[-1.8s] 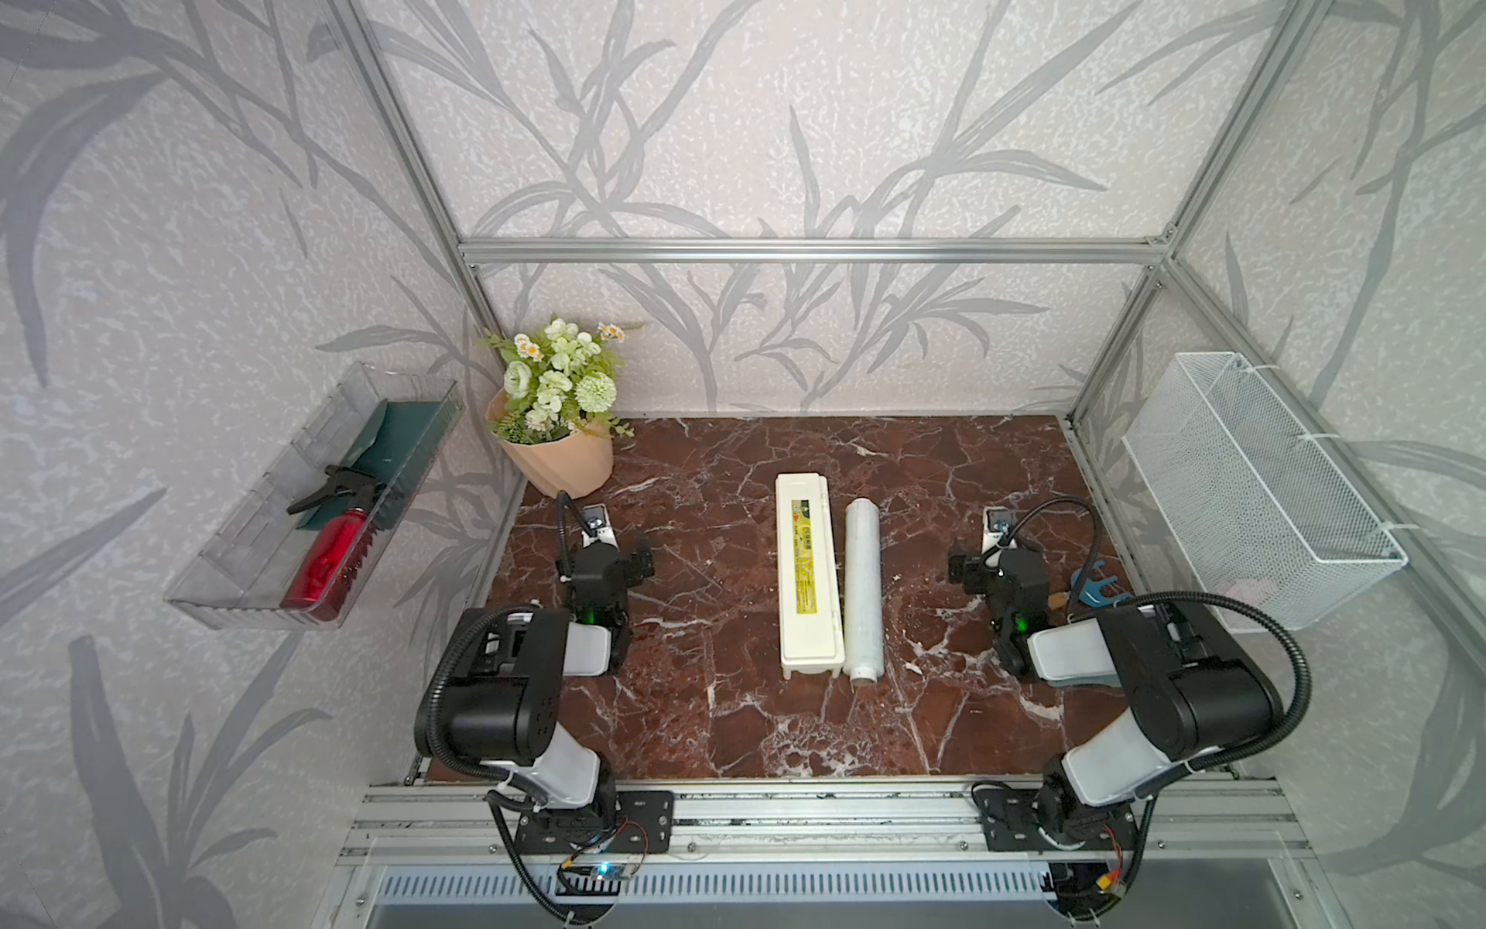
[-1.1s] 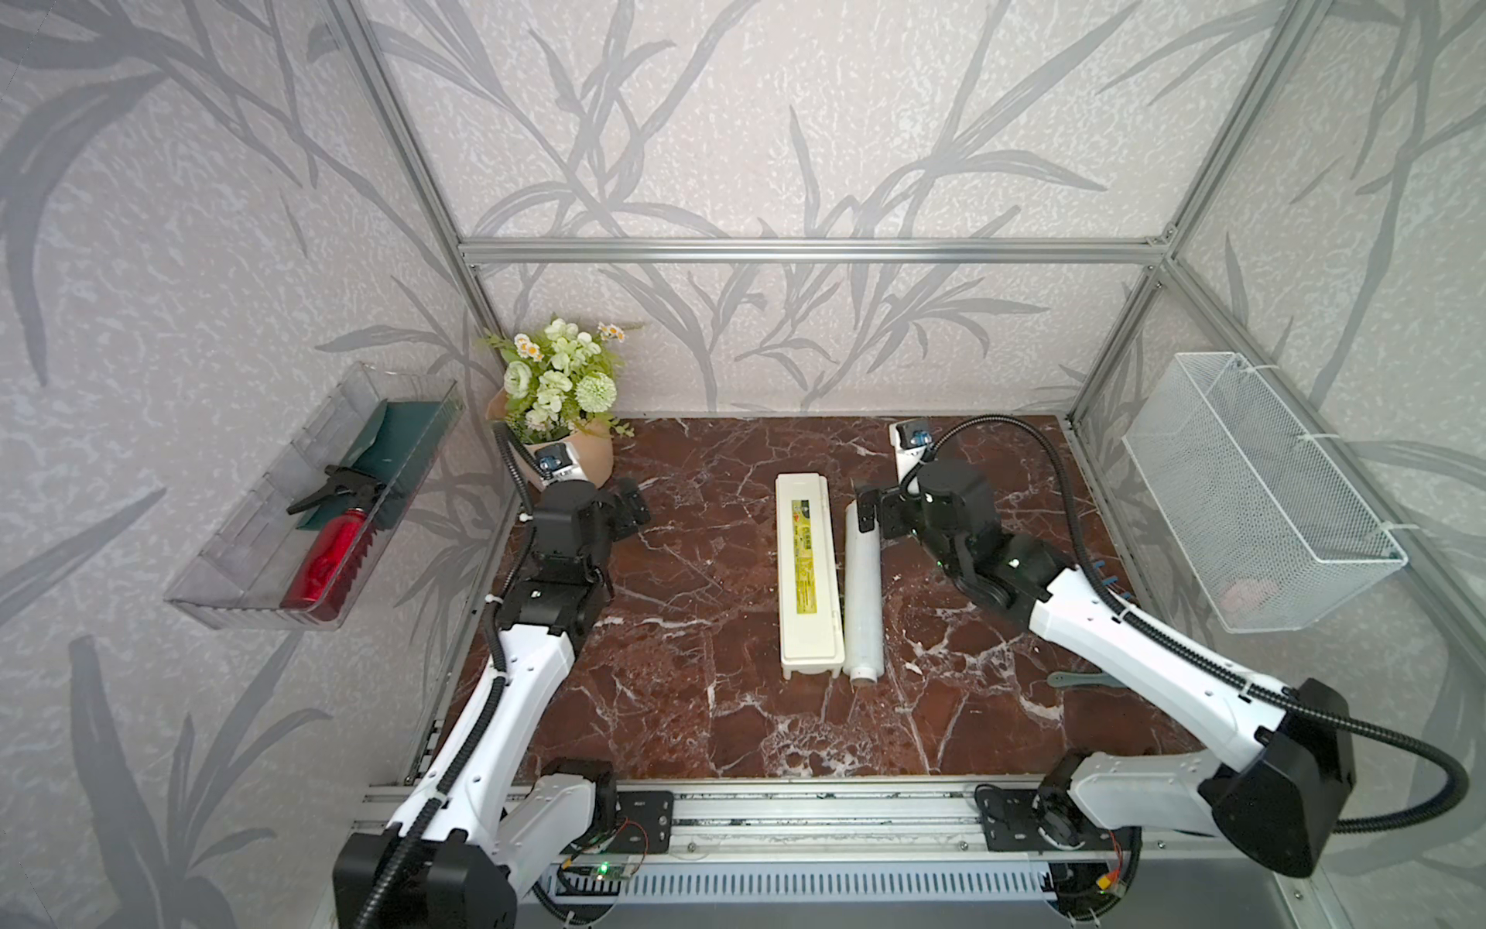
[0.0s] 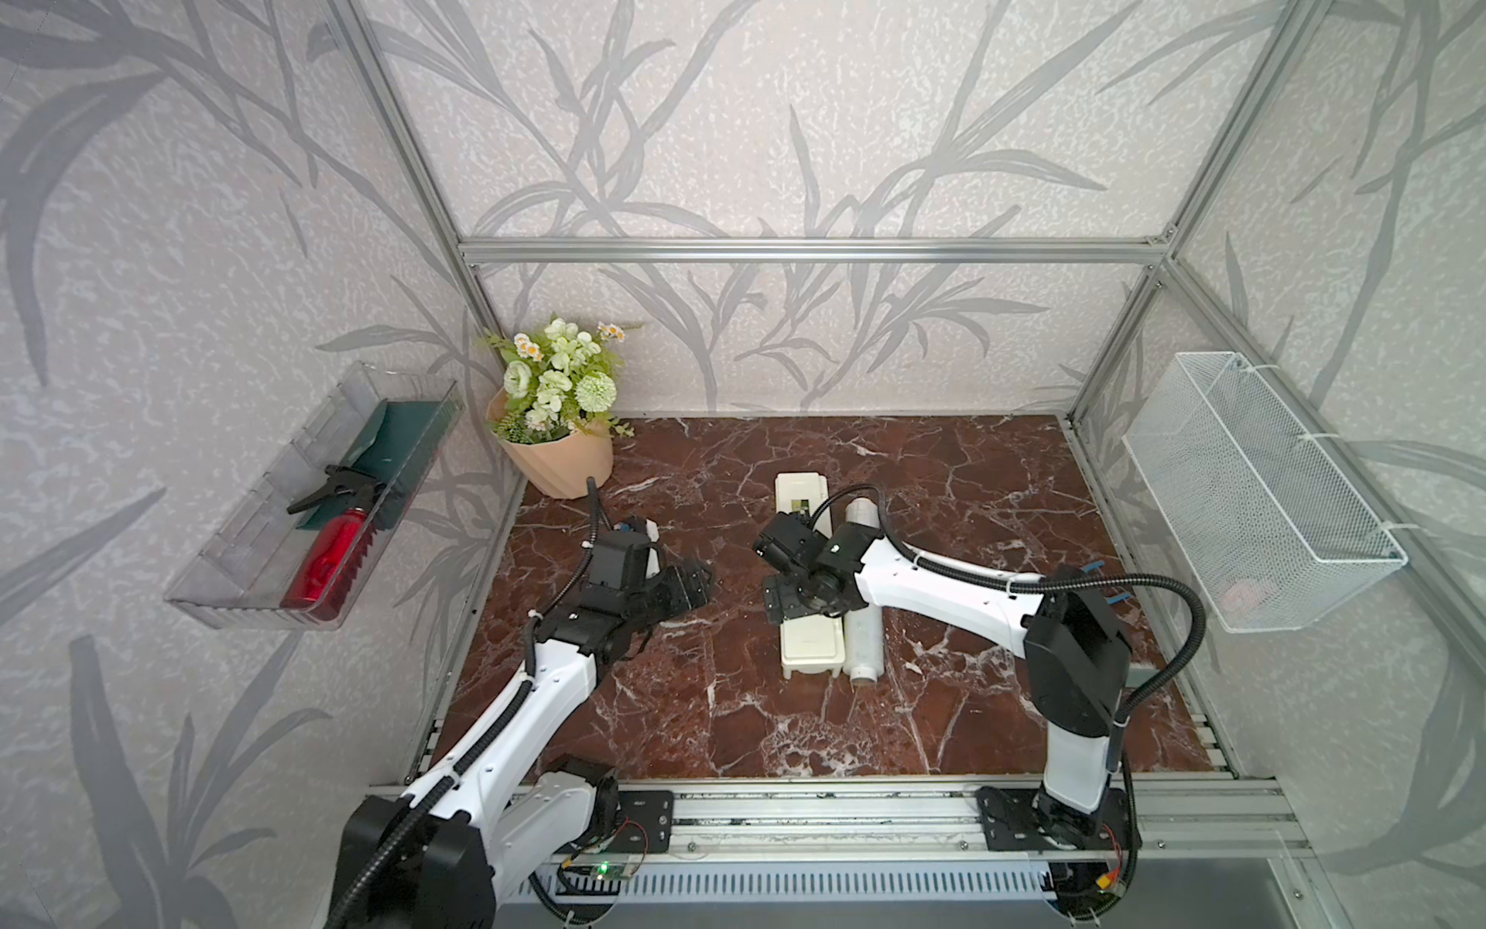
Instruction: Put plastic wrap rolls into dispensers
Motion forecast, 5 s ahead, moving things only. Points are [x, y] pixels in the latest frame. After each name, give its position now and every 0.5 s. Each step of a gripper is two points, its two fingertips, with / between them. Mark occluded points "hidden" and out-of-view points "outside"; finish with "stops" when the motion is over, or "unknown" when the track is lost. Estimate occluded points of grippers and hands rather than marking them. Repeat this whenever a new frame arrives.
cream dispenser lid with yellow label: [806, 567] [809, 567] [810, 565] [813, 533] [809, 502] [806, 501] [804, 508] [803, 502] [813, 485] [871, 478] [913, 543]
cream dispenser base tray: [806, 578] [809, 578] [810, 577] [812, 546] [806, 516] [803, 515] [802, 521] [797, 520] [785, 509] [785, 527] [803, 536]
robot's left gripper: [669, 593]/[713, 575] [676, 594]/[720, 576] [691, 593]/[731, 578] [713, 584]/[757, 592] [730, 583]/[780, 618] [743, 569]/[793, 607] [753, 559]/[802, 595] [753, 558]/[798, 589] [749, 557]/[795, 584] [750, 569]/[796, 595] [764, 585]/[811, 612]
robot's right gripper: [777, 603]/[836, 594] [785, 606]/[843, 599] [785, 610]/[842, 604] [789, 572]/[840, 577] [780, 514]/[829, 530] [774, 511]/[822, 533] [769, 526]/[816, 548] [766, 521]/[812, 544] [780, 501]/[828, 521] [846, 496]/[893, 513] [891, 569]/[940, 576]

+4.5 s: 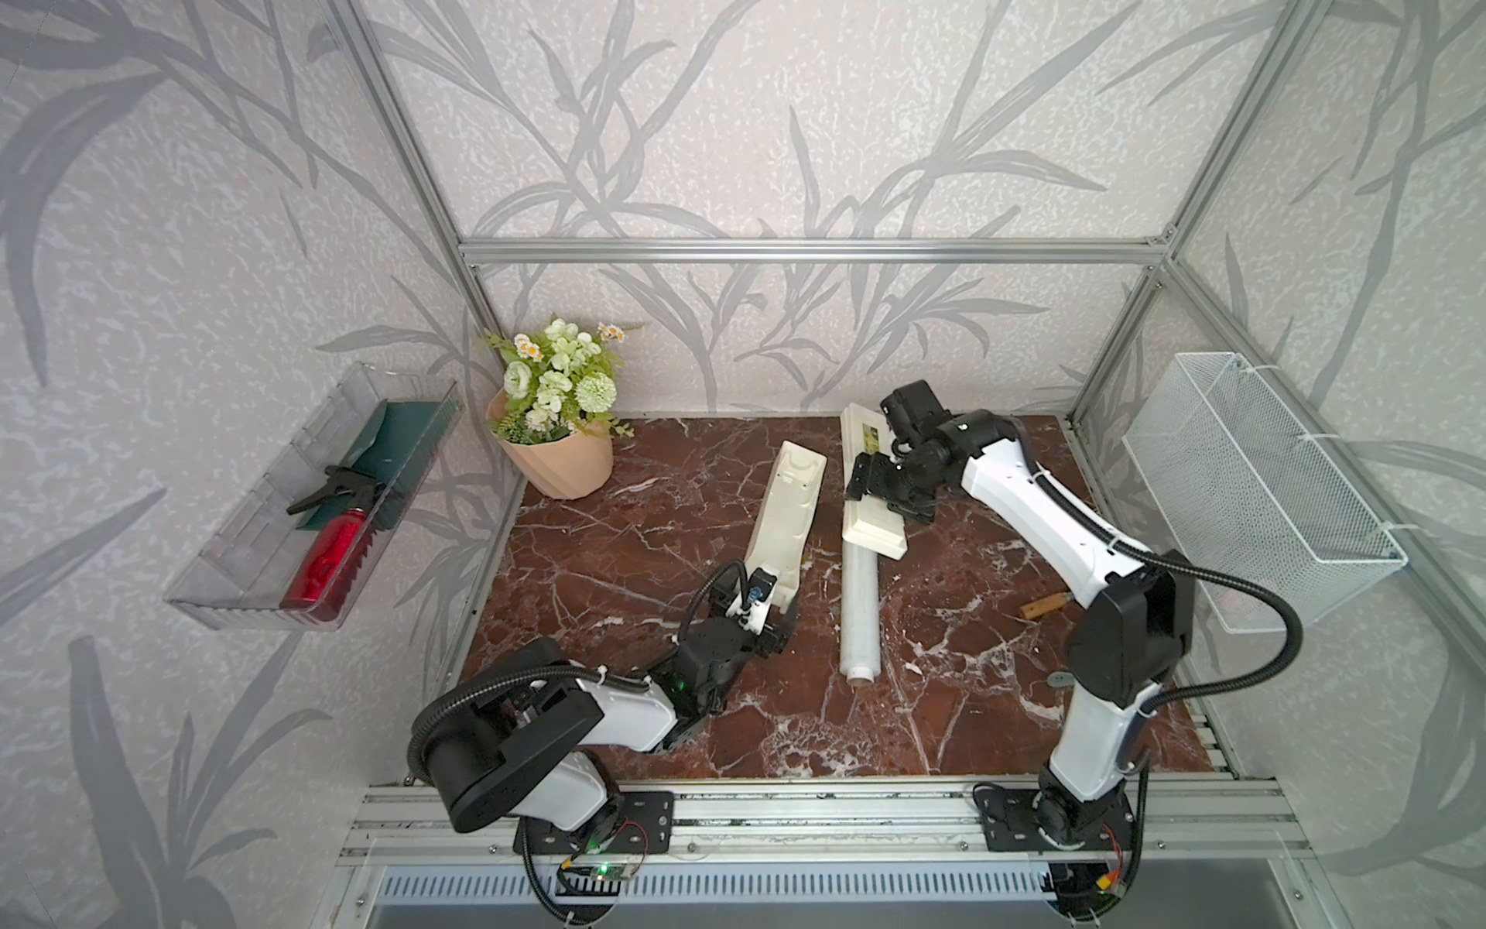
cream dispenser lid with yellow label: [871, 478] [913, 543] [920, 559] stops
cream dispenser base tray: [785, 527] [803, 536] [803, 542] [801, 546] [801, 546] [799, 546] [796, 552] [806, 569] stops
plastic wrap roll: [861, 588] [861, 588] [861, 588] [861, 588] [861, 588] [859, 588] [864, 581] [855, 546] [827, 542] [807, 557] [805, 560]
robot's left gripper: [750, 569]/[796, 595] [764, 585]/[811, 612] [753, 594]/[807, 620] [732, 542]/[782, 554] [756, 546]/[791, 553] [764, 558]/[775, 560] [770, 570]/[772, 569] [752, 579]/[793, 575] [704, 561]/[757, 550] [690, 574]/[745, 565] [691, 576]/[746, 566]
robot's right gripper: [846, 496]/[893, 513] [891, 569]/[940, 576] [899, 584]/[956, 587] [892, 584]/[948, 582] [846, 593]/[893, 591] [840, 602]/[875, 602] [846, 598]/[880, 598] [842, 559]/[878, 560] [802, 546]/[836, 550] [786, 559]/[820, 563] [789, 565]/[823, 568]

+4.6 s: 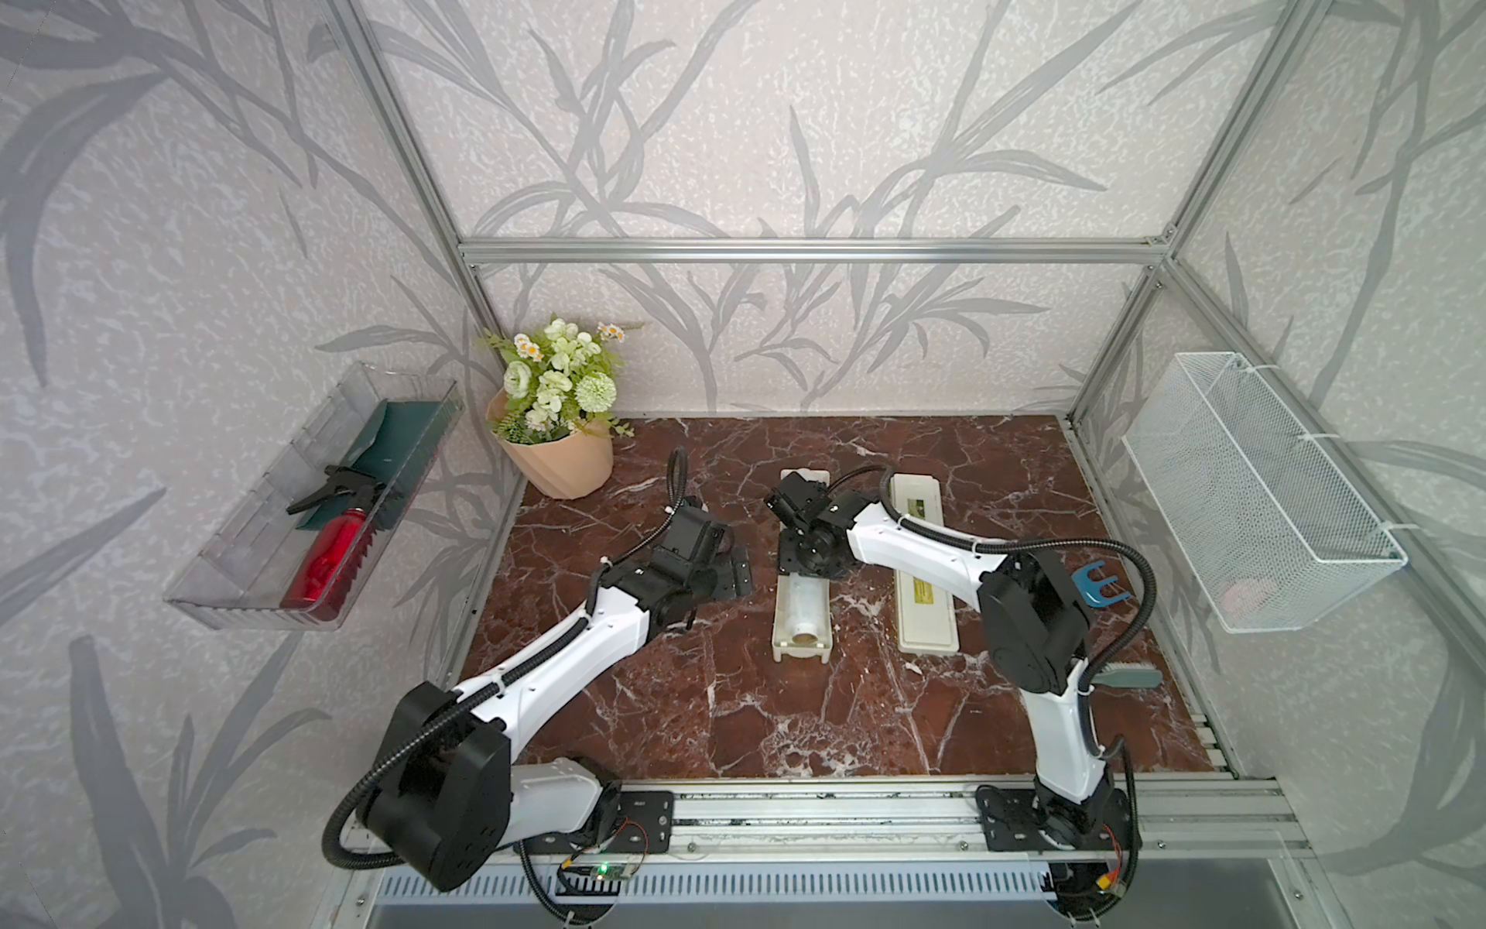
cream dispenser lid with yellow label: [922, 562] [922, 562] [922, 562] [922, 562] [922, 562] [923, 562] [926, 563] [920, 556] [890, 526] [861, 534] [831, 541]
robot's left gripper: [690, 576]/[745, 567] [692, 575]/[747, 566] [705, 579]/[759, 571] [742, 575]/[789, 567] [769, 583]/[812, 572] [788, 594]/[832, 584] [789, 594]/[833, 584] [797, 590]/[840, 580] [739, 557]/[786, 544] [720, 578]/[767, 564] [725, 589]/[770, 573]
robot's right gripper: [788, 559]/[821, 563] [790, 565]/[823, 568] [785, 545]/[832, 544] [858, 528]/[915, 526] [894, 573]/[949, 573] [896, 569]/[950, 572] [902, 582]/[956, 586] [908, 581]/[956, 584] [859, 544]/[908, 545] [803, 556]/[850, 554] [809, 560]/[857, 561]

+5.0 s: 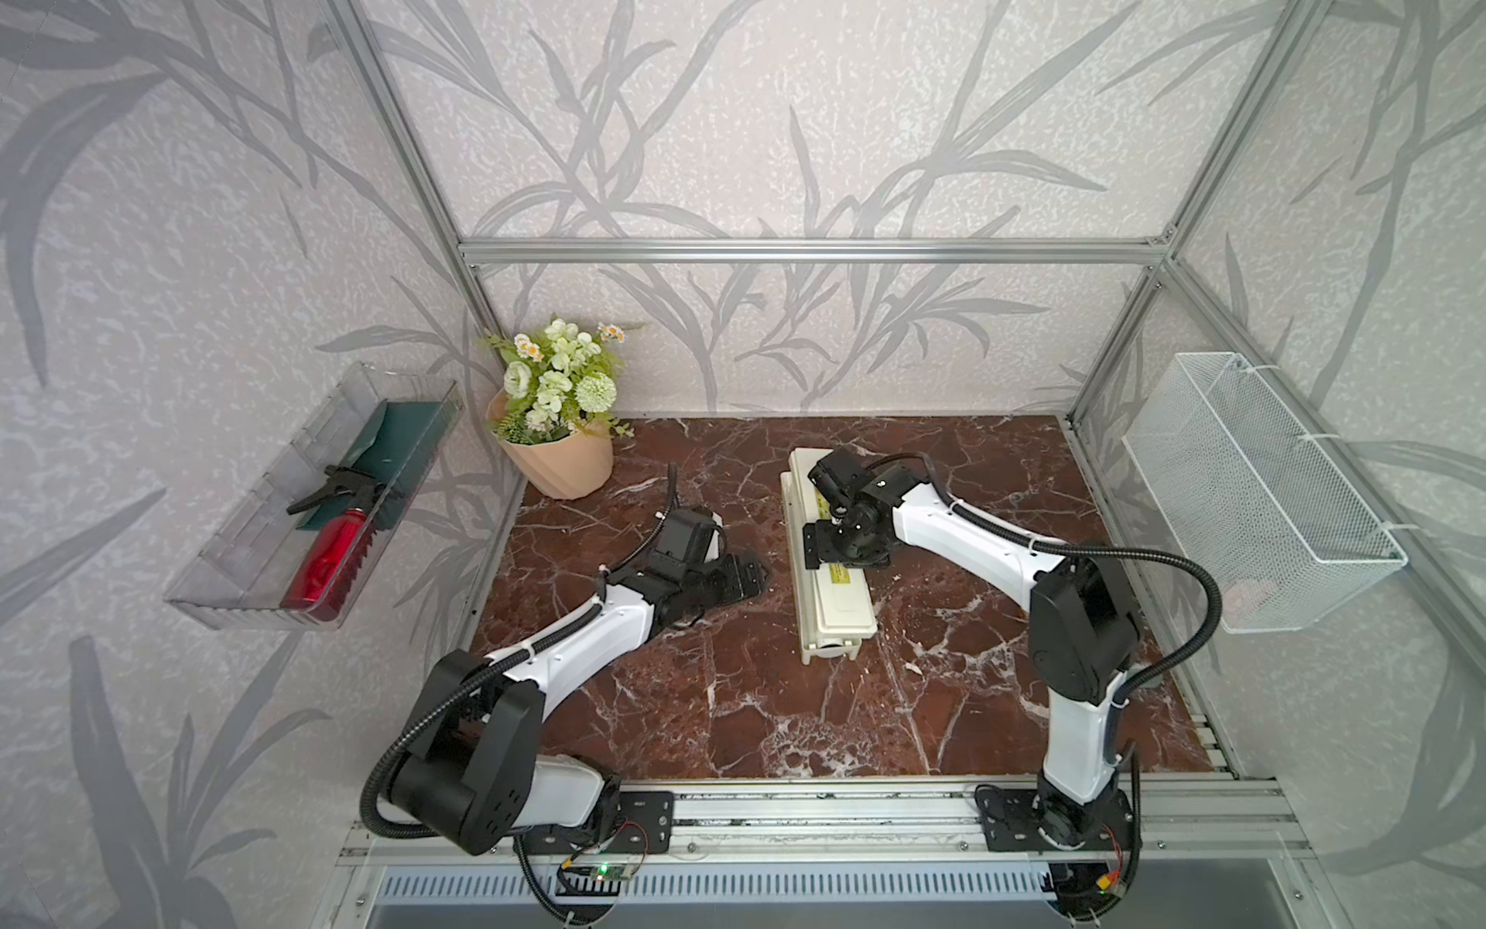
cream dispenser lid with yellow label: [831, 541] [829, 544] [827, 547] [824, 550] [823, 554] [821, 557] [820, 560] stops
robot's left gripper: [725, 589]/[770, 573] [738, 592]/[772, 579] [745, 596]/[775, 584] [750, 598]/[779, 586] [754, 600]/[782, 588] [756, 600]/[783, 588] [769, 599]/[785, 591] stops
robot's right gripper: [809, 560]/[857, 561] [802, 566]/[850, 570] [794, 576]/[849, 577] [801, 582]/[852, 581] [795, 587]/[850, 585] [800, 592]/[852, 588] [796, 601]/[850, 598] [801, 602]/[852, 599] [799, 605]/[852, 602] [795, 622]/[852, 616] [790, 613]/[846, 608]

